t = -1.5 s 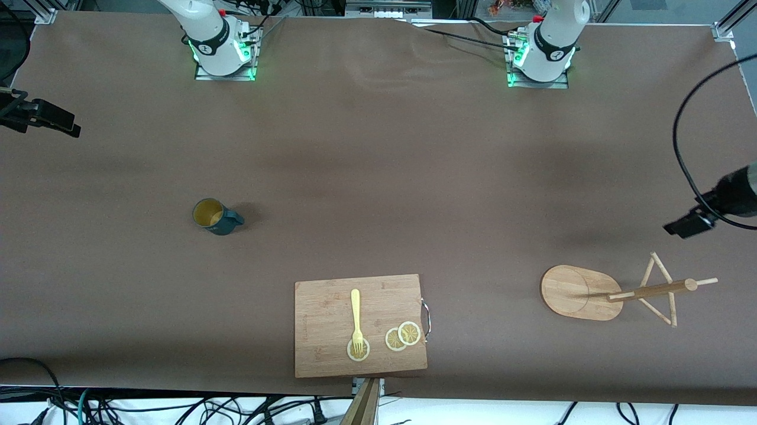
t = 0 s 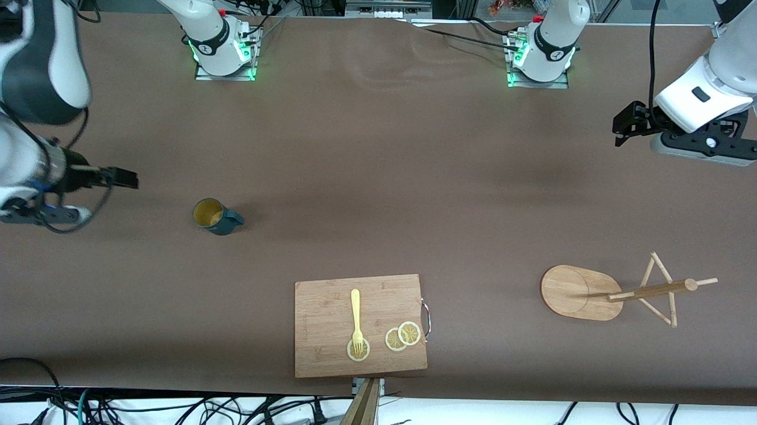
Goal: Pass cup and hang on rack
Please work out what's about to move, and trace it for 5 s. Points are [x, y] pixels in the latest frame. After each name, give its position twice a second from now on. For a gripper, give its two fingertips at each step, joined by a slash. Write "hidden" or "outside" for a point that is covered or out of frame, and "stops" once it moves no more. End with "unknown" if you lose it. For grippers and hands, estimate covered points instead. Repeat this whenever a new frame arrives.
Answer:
teal mug with yellow interior: [216, 216] [216, 216] [216, 216] [216, 216] [216, 216] [224, 226] [282, 233] [357, 225] [407, 215] [437, 203] [447, 196]
robot's left gripper: [619, 142]/[670, 151] [619, 153]/[668, 161] [616, 164]/[665, 172] stops
robot's right gripper: [91, 182]/[133, 183] [148, 219]/[184, 217] [170, 218]/[203, 217] [176, 216]/[208, 216] [189, 216]/[202, 216] [199, 222]/[200, 223] [255, 232]/[257, 233] [335, 221]/[336, 221] [391, 211]/[393, 211] [416, 197]/[418, 197] [431, 188]/[432, 189]

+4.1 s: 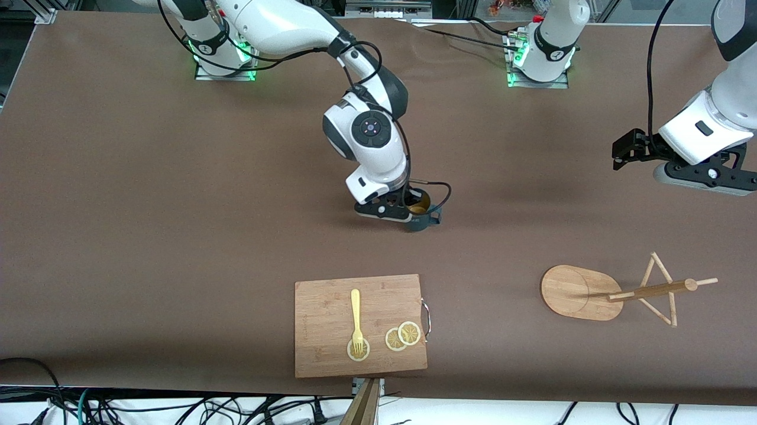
teal mug with yellow interior: [419, 212] [444, 199] [448, 195] stops
robot's left gripper: [616, 165]/[665, 174] [616, 165]/[665, 174] [616, 165]/[665, 174] [617, 165]/[667, 174] [619, 166]/[669, 175] [619, 166]/[669, 175] [615, 165]/[663, 175] [619, 165]/[666, 173] [606, 164]/[651, 172] [602, 169]/[645, 178] [603, 162]/[640, 184]
robot's right gripper: [399, 208]/[400, 208] [423, 193]/[424, 194] [430, 189]/[432, 189] [429, 190]/[431, 190] [426, 187]/[441, 189] [406, 190]/[439, 192] [362, 201]/[399, 198] [280, 222]/[320, 213] [169, 232]/[213, 224] [73, 206]/[121, 201] [43, 164]/[89, 159]

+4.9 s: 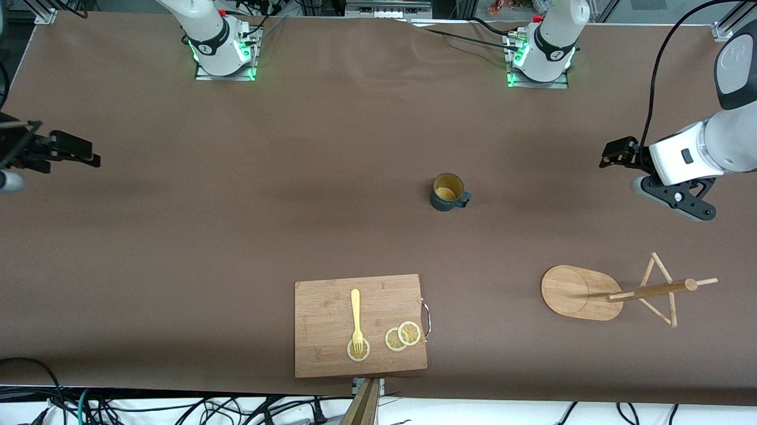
teal mug with yellow interior: [448, 192] [448, 192] [448, 192] [448, 192] [448, 192] [448, 192] [448, 192] [451, 192] [467, 190] [483, 188] [527, 189]
robot's left gripper: [603, 163]/[641, 183] [592, 155]/[612, 191] [557, 173]/[563, 211] [525, 184]/[526, 217] [499, 184]/[493, 214] [483, 186]/[479, 215] [474, 185]/[469, 213] [462, 187]/[459, 204] [467, 194]/[465, 200] [494, 187]/[493, 195] [539, 189]/[538, 196]
robot's right gripper: [50, 168]/[96, 162] outside/[40, 130] outside/[49, 130] [26, 137]/[79, 136] [23, 140]/[76, 140] stops

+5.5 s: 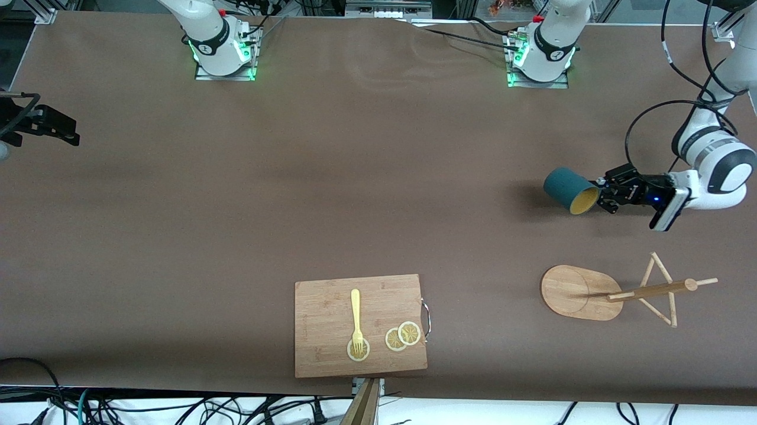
teal mug with yellow interior: [571, 191] [587, 196] [603, 201] [618, 209] [635, 221] [645, 237] [649, 253] [648, 260] stops
robot's left gripper: [585, 185]/[582, 192] [612, 190]/[608, 194] [631, 192]/[625, 194] [633, 200]/[626, 203] [653, 213]/[646, 215] [661, 229]/[654, 231] [665, 242]/[657, 244] [672, 249]/[658, 251] [700, 239]/[669, 247] [688, 220]/[688, 236] [661, 207]/[704, 226]

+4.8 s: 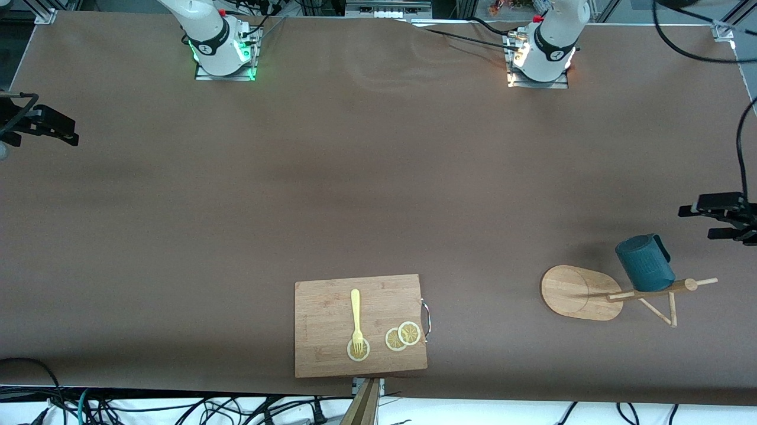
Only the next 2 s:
robot's left gripper: [680, 212]/[707, 233] [619, 205]/[668, 222] [607, 197]/[656, 208] [613, 164]/[660, 173] [615, 175]/[664, 183]

